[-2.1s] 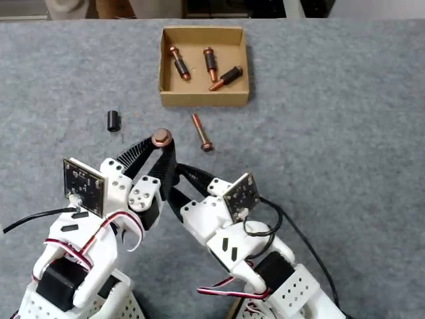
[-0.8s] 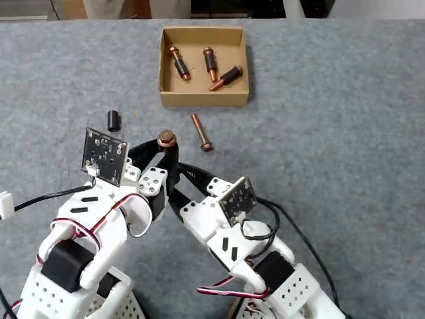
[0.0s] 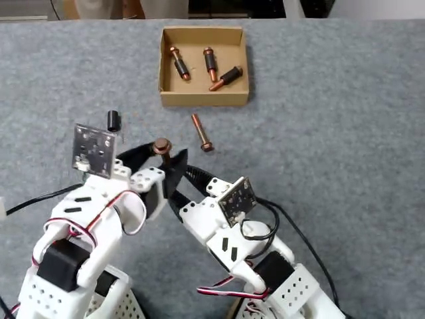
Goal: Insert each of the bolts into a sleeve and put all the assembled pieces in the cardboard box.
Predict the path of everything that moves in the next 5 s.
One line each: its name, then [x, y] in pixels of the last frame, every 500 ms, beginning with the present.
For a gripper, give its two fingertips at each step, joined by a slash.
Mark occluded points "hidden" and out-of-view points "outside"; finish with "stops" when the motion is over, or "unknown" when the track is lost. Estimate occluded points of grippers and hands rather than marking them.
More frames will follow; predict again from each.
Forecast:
copper bolt: [165, 158] [173, 169] [226, 134] [228, 100] [216, 74] [206, 58] [201, 53] [195, 60] [189, 62] stops
black sleeve: hidden [173, 176] [224, 139] [226, 106] [216, 79] [207, 59] [201, 53] [194, 59] [188, 62] stops
left gripper: [155, 144]/[186, 150] [145, 135]/[176, 140] [90, 130]/[97, 132] [84, 151]/[91, 153] [83, 157]/[90, 158] [85, 159]/[92, 160] [86, 161]/[93, 162] [86, 161]/[93, 162] [89, 160]/[100, 158] [96, 147]/[106, 145] [61, 156]/[70, 152]
right gripper: [164, 180]/[178, 166] [164, 177]/[179, 165] [216, 135]/[234, 130] [218, 102]/[236, 98] [208, 76]/[224, 73] [199, 60]/[214, 57] [194, 53]/[209, 50] [197, 48]/[214, 48] [203, 58]/[220, 56] [215, 66]/[233, 63] [182, 92]/[200, 86]

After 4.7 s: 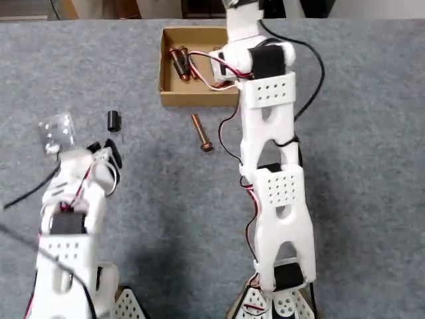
left gripper: [98, 142]/[109, 140] [37, 165]/[44, 160] [0, 180]/[4, 174] [0, 183]/[1, 177] [0, 183]/[1, 177] [0, 184]/[1, 178] [0, 185]/[0, 178] [0, 186]/[0, 179] [0, 186]/[0, 179] [0, 186]/[0, 179] [5, 181]/[9, 174]
right gripper: [220, 68]/[238, 66] [157, 107]/[174, 99] [114, 131]/[131, 119] [106, 128]/[121, 119] [110, 127]/[123, 121] [117, 133]/[129, 127] [124, 140]/[135, 132] [152, 169]/[164, 162] [174, 192]/[186, 184] [178, 195]/[190, 188] [186, 184]/[199, 178]

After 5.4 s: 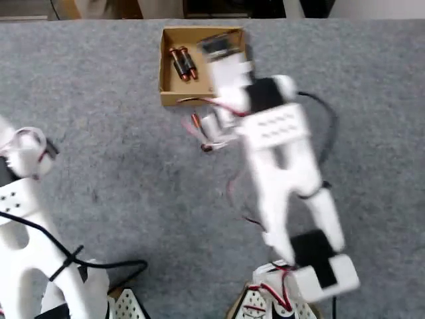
copper bolt: [202, 133] [202, 133] [202, 133] [202, 133] [195, 131] hidden [145, 195] [145, 191] [145, 185] stops
left gripper: [23, 163]/[43, 154] [132, 140]/[154, 136] [170, 136]/[192, 131] [189, 139]/[205, 135] [190, 140]/[203, 138] [175, 139]/[182, 142] [146, 170]/[150, 179] [133, 187]/[135, 199] [132, 181]/[135, 195] [125, 183]/[138, 184] [117, 187]/[140, 172]
right gripper: [215, 138]/[229, 134] [294, 141]/[308, 142] [293, 143]/[309, 145] [295, 144]/[311, 146] [295, 144]/[311, 146] [295, 143]/[311, 146] [296, 143]/[311, 146] [295, 144]/[311, 147] stops

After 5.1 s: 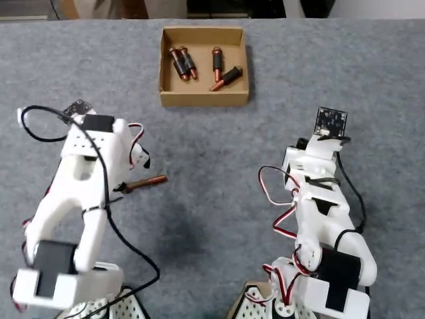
copper bolt: [144, 183] [145, 185] [141, 190] [136, 193] [133, 193] [133, 192] [133, 191] [124, 169] [123, 144] [120, 116] [143, 102]
black sleeve: [302, 146] [302, 146] [302, 146] [302, 146] [302, 146] [302, 146] [302, 146] [299, 139] [239, 136] [196, 138] [189, 142]
left gripper: [116, 187]/[141, 169] [125, 189]/[145, 176] [128, 190]/[142, 181] [128, 186]/[140, 183] [129, 181]/[140, 183] [129, 180]/[141, 181] [129, 179]/[141, 180] [118, 154]/[131, 156] [115, 133]/[130, 136] [112, 104]/[128, 106] [135, 90]/[151, 92]
right gripper: [294, 147]/[309, 149] [294, 147]/[309, 149] [294, 147]/[309, 149] [294, 147]/[309, 149] [294, 147]/[309, 149] [294, 147]/[309, 149] [294, 147]/[309, 149] [290, 141]/[307, 142] [230, 137]/[247, 134] [186, 139]/[203, 133] [179, 142]/[195, 136]

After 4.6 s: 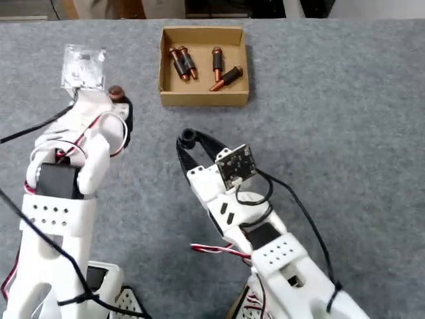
copper bolt: [120, 110] [149, 100] [156, 97] [182, 101] [190, 103] [189, 120] [186, 129] [184, 138] [181, 146] [193, 131] [205, 116]
black sleeve: [189, 139] [189, 142] [190, 140] hidden [186, 155] [187, 161] [187, 161] [187, 161] [187, 161] [196, 142] [206, 123]
left gripper: [112, 98]/[127, 100] [140, 88]/[157, 90] [146, 85]/[164, 87] [174, 88]/[191, 92] [183, 90]/[199, 95] [182, 106]/[198, 111] [178, 116]/[195, 121] [175, 126]/[193, 129] [171, 136]/[192, 138] [151, 135]/[167, 136] [131, 133]/[142, 135]
right gripper: [179, 140]/[196, 134] [179, 143]/[195, 136] [180, 140]/[197, 134] [177, 146]/[194, 139] [177, 156]/[193, 149] [178, 163]/[195, 156] [178, 163]/[195, 156] [178, 163]/[195, 157] [178, 163]/[195, 157] [187, 142]/[204, 137] [197, 120]/[214, 116]

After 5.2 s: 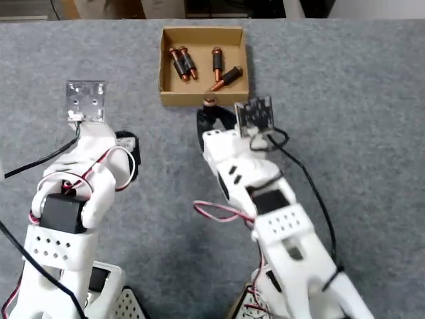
copper bolt: [210, 110] [209, 86] [207, 62] [206, 44] [202, 48] [198, 52] [195, 55] stops
black sleeve: [209, 115] [208, 90] [207, 65] [206, 45] [201, 47] [197, 49] stops
left gripper: [124, 132]/[132, 134] [120, 137]/[128, 139] [116, 141]/[124, 143] [114, 144]/[120, 146] [114, 144]/[121, 146] [115, 143]/[122, 145] [112, 143]/[118, 145] [104, 143]/[110, 145] stops
right gripper: [201, 112]/[218, 108] [200, 89]/[216, 85] [199, 66]/[215, 62] [199, 47]/[214, 44] [199, 45]/[214, 43] [200, 43]/[214, 43] [202, 47]/[215, 47] [206, 59]/[219, 57] [210, 66]/[224, 64] [214, 69]/[228, 67] [219, 71]/[233, 69]

